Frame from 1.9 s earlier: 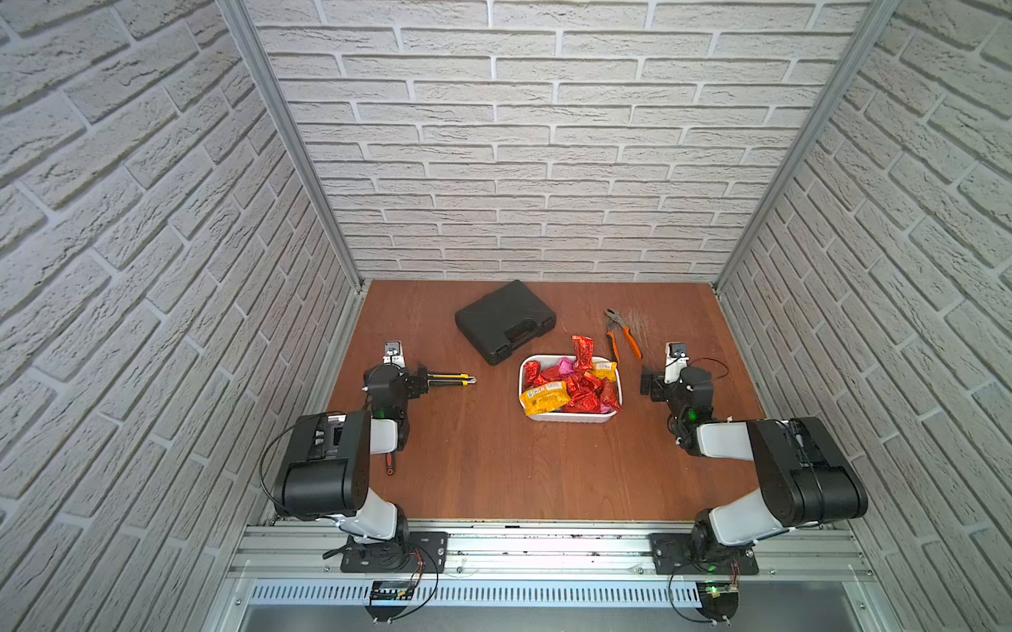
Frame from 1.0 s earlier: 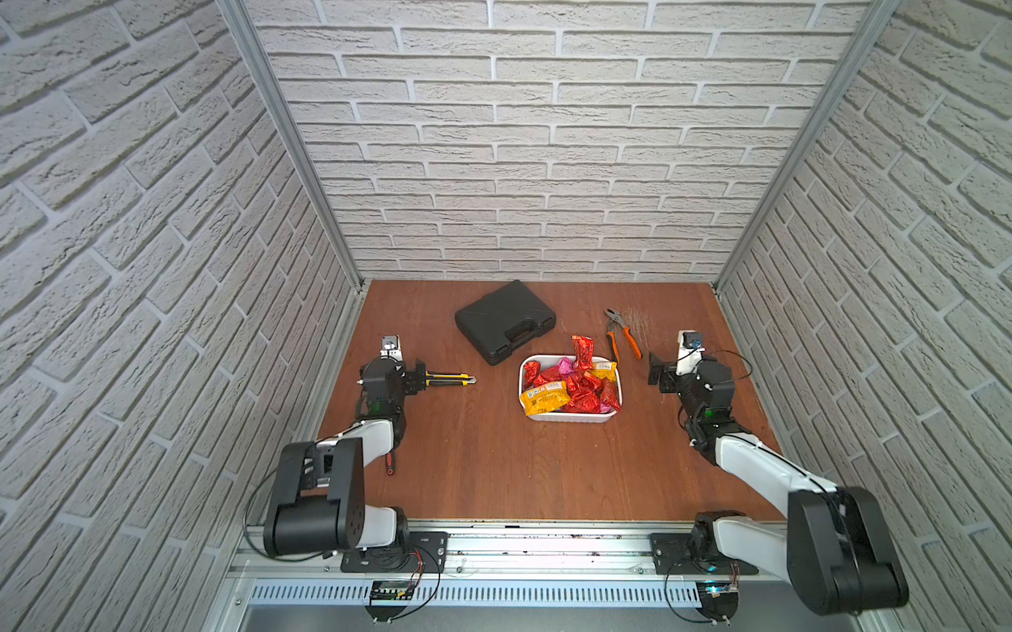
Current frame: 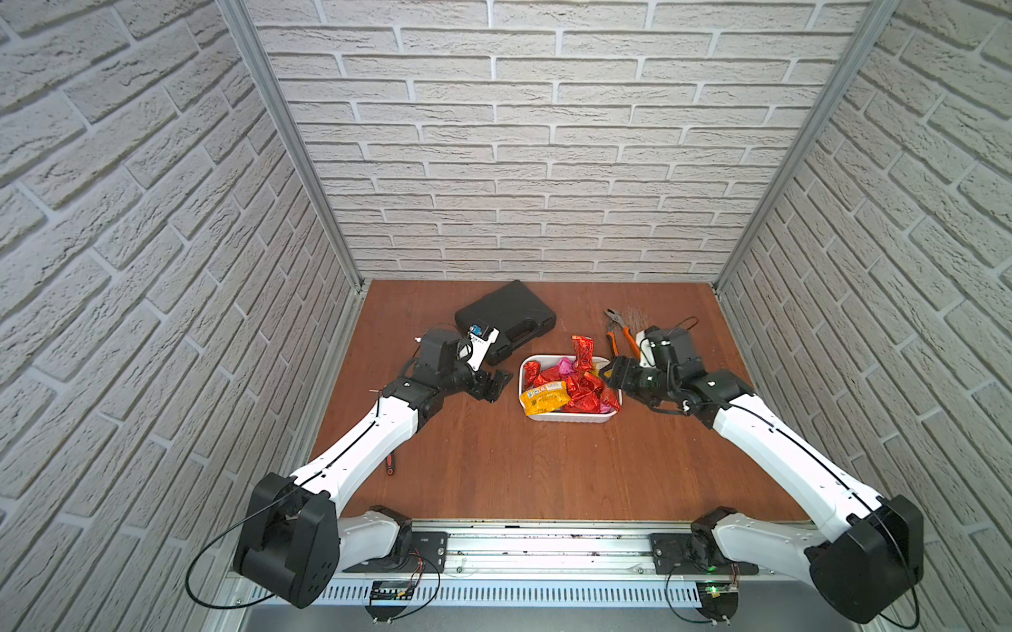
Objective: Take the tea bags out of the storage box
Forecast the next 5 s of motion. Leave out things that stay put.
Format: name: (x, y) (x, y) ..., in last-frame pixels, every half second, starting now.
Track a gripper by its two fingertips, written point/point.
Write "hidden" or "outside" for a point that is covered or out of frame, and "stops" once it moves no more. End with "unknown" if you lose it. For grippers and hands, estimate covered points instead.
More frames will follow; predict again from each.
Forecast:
yellow tea bag: (546, 398) (546, 398) (546, 398) (547, 395) (545, 391) (541, 384) (540, 382) (540, 382) (537, 381) (517, 409) (472, 457)
robot's left gripper: (483, 358)/(511, 375) (518, 372)/(539, 392) (527, 376)/(545, 396) (534, 385)/(548, 401) (542, 393)/(542, 393) (535, 386)/(536, 387) (537, 384)/(538, 385) (538, 384)/(539, 384) (534, 380)/(542, 389) (470, 349)/(507, 367) (380, 392)/(419, 372)
robot's right gripper: (600, 373)/(622, 384) (598, 368)/(624, 377) (610, 371)/(637, 380) (613, 373)/(641, 383) (621, 372)/(650, 381) (568, 382)/(589, 388) (541, 385)/(558, 388) (541, 368)/(559, 371) (547, 368)/(548, 368) (528, 387)/(529, 388) (462, 439)/(463, 439)

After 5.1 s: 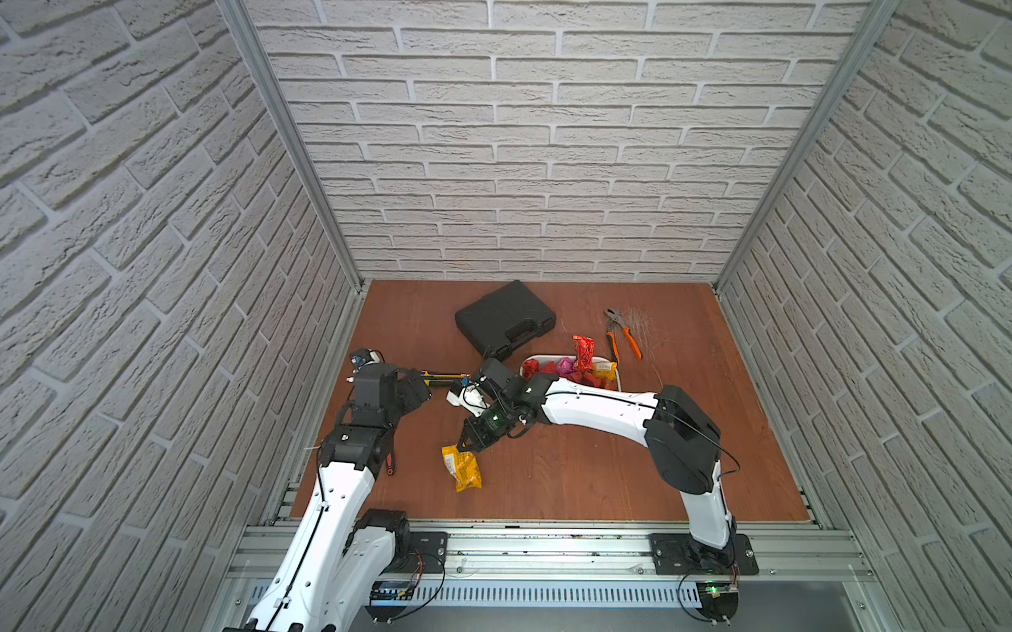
red tea bag: hidden hidden hidden (609, 395) (609, 395) (609, 395) (609, 395) hidden (541, 434) hidden (511, 465)
robot's left gripper: (379, 397)/(417, 376) (389, 394)/(425, 377) (448, 376)/(482, 377) (506, 370)/(534, 385) (492, 369)/(520, 372) (495, 383)/(519, 381) (498, 385)/(520, 383) (485, 367)/(509, 366) (444, 368)/(470, 360) (438, 371)/(464, 363) (458, 375)/(483, 371)
robot's right gripper: (460, 448)/(461, 447) (469, 449)/(481, 442) (514, 388)/(532, 380) (598, 378)/(623, 377) (601, 389)/(626, 387) (605, 390)/(616, 389) (613, 389)/(616, 389) (594, 400)/(596, 400) (523, 451)/(525, 451) (506, 466)/(517, 460) (518, 424)/(537, 415)

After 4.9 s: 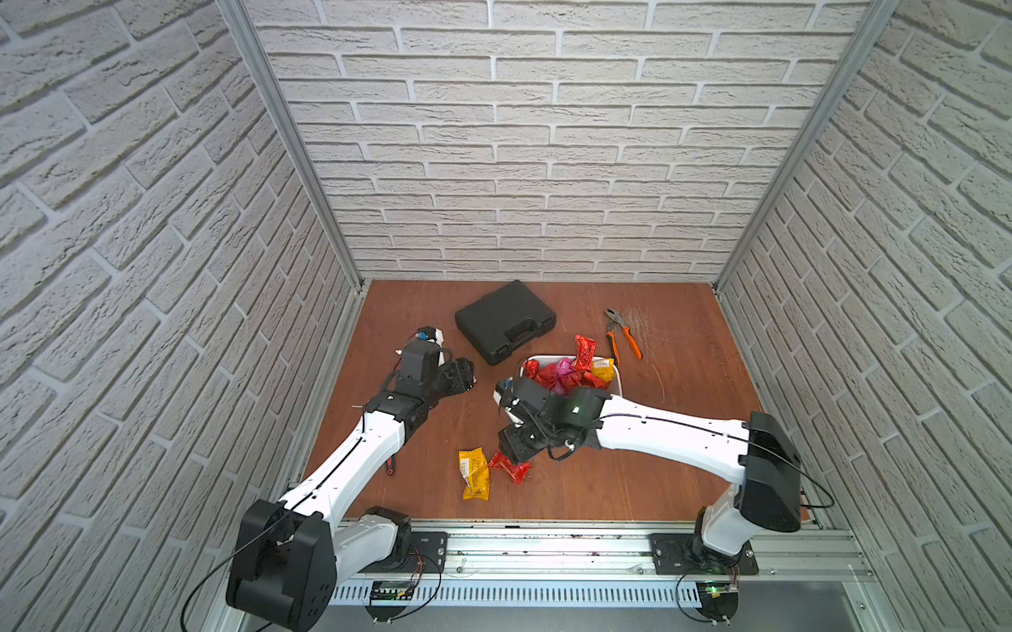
red tea bag: (546, 378) (546, 378) hidden hidden hidden (541, 382) (542, 386) (546, 409) (553, 452) (555, 461) (556, 471)
robot's left gripper: (448, 373)/(473, 367) (510, 367)/(534, 376) (528, 367)/(553, 383) (539, 359)/(559, 371) (542, 366)/(559, 377) (548, 367)/(554, 371) (553, 362)/(554, 362) (548, 389)/(549, 390) (559, 430)/(559, 431) (541, 439)/(562, 453) (518, 375)/(550, 379)
robot's right gripper: (502, 447)/(521, 436) (610, 391)/(633, 392) (633, 402)/(656, 407) (638, 404)/(660, 410) (639, 408)/(661, 413) (638, 407)/(661, 413) (637, 397)/(660, 402) (636, 398)/(658, 402) (632, 383)/(654, 384) (628, 391)/(649, 388) (613, 403)/(631, 399)

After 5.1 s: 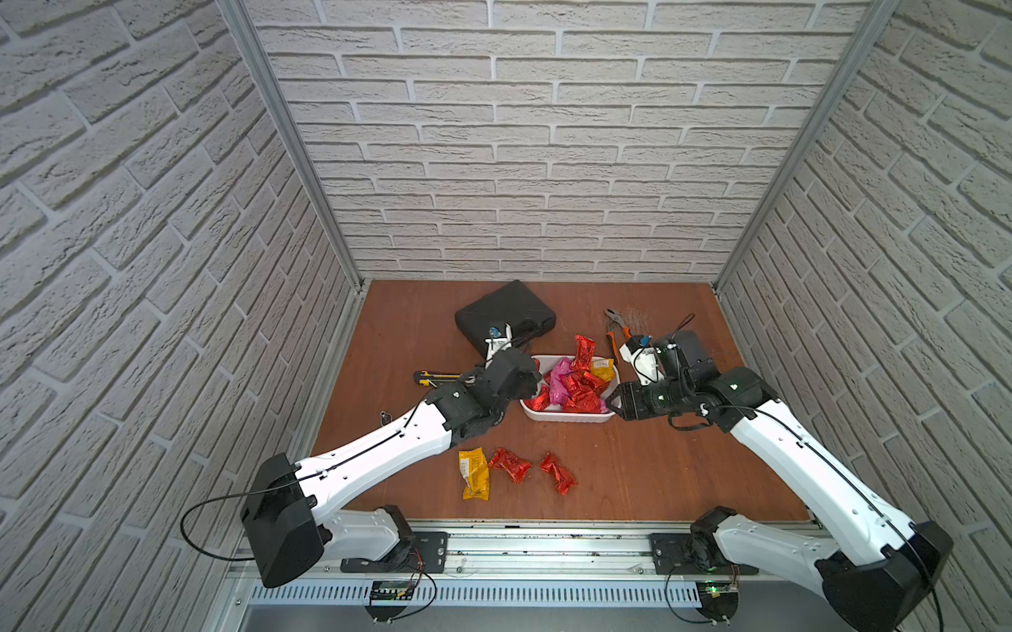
red tea bag: (584, 352) (584, 352) (584, 352) (584, 352) (583, 352) (582, 351) (583, 347) (594, 358) (610, 403) (596, 461) (591, 463)
robot's left gripper: (499, 366)/(529, 364) (469, 356)/(494, 348) (484, 363)/(509, 358) (494, 373)/(518, 368) (502, 382)/(520, 377) (509, 393)/(523, 389) (518, 395)/(528, 391) (527, 388)/(529, 388) (531, 378)/(535, 377) (525, 373)/(540, 369) (516, 366)/(535, 363)
robot's right gripper: (607, 403)/(626, 401) (570, 372)/(588, 373) (576, 341)/(598, 343) (586, 343)/(604, 343) (585, 345)/(599, 345) (585, 350)/(587, 349) (586, 339)/(587, 339) (600, 350)/(600, 350) (614, 401)/(615, 401) (601, 455)/(602, 455) (595, 459)/(598, 458)

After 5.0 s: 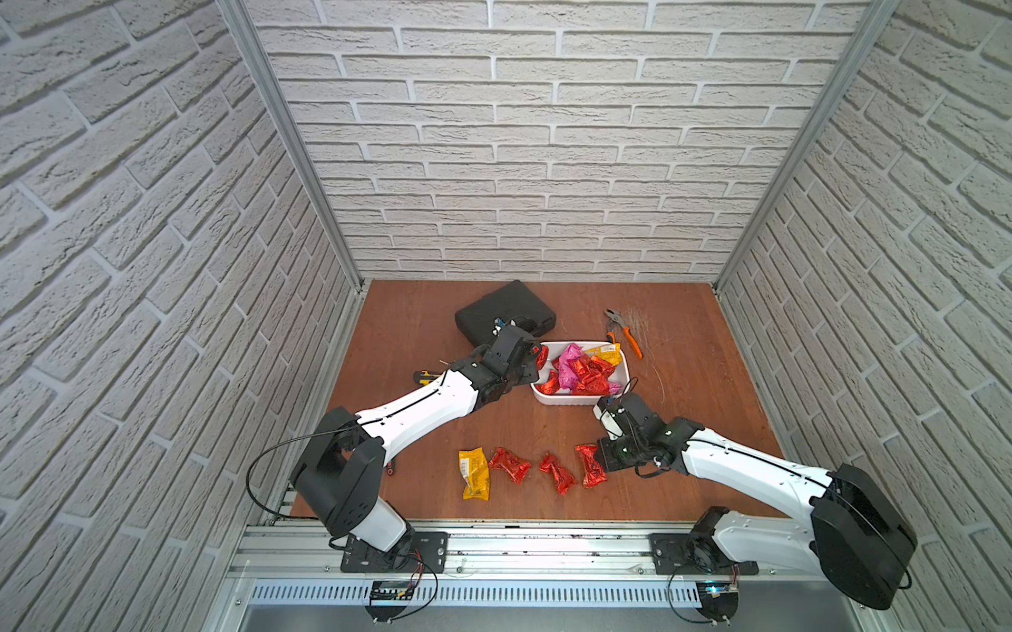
red tea bag: (541, 355) hidden hidden hidden hidden hidden hidden hidden hidden (473, 412) (473, 412)
robot's left gripper: (516, 366)/(535, 363) (531, 359)/(554, 358) (532, 361)/(554, 360) (536, 354)/(551, 355) (544, 357)/(546, 357) (525, 355)/(527, 355) (481, 408)/(482, 408) (483, 419)/(484, 419) (469, 396)/(495, 387) (467, 369)/(492, 359) (486, 362)/(510, 355)
robot's right gripper: (595, 459)/(598, 458) (603, 416)/(618, 412) (624, 403)/(639, 401) (631, 406)/(646, 405) (633, 405)/(648, 405) (633, 413)/(647, 413) (624, 419)/(638, 419) (636, 420)/(649, 421) (629, 414)/(649, 415) (585, 376)/(604, 374) (580, 361)/(594, 357)

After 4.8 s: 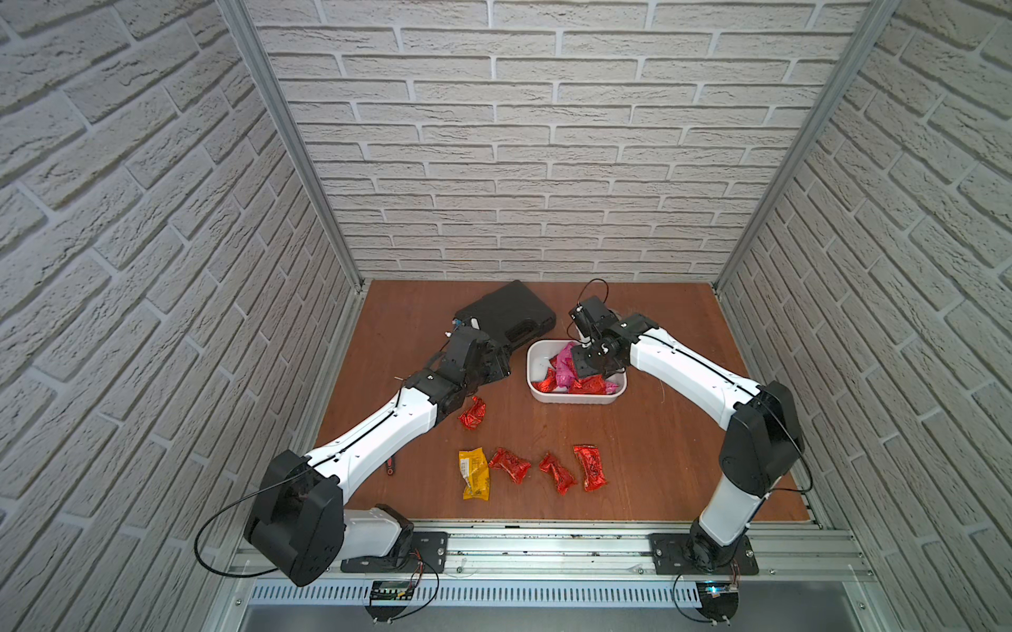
red tea bag: hidden hidden hidden hidden (555, 357) (507, 422) stops
robot's left gripper: (482, 363)/(506, 355) (485, 362)/(508, 354) (479, 363)/(501, 354) (474, 363)/(497, 354) (458, 375)/(480, 363) (433, 403)/(452, 387) (438, 405)/(456, 388) (501, 369)/(524, 362) (537, 358)/(562, 360) (553, 350)/(573, 352) (563, 357)/(570, 357)
robot's right gripper: (579, 366)/(596, 363) (579, 366)/(590, 362) (580, 365)/(588, 362) (582, 365)/(583, 364) (562, 356)/(563, 355) (512, 419)/(513, 418) (501, 426)/(511, 416) (571, 369)/(585, 363) (630, 383)/(646, 383) (642, 388)/(658, 390) (641, 389)/(658, 391)

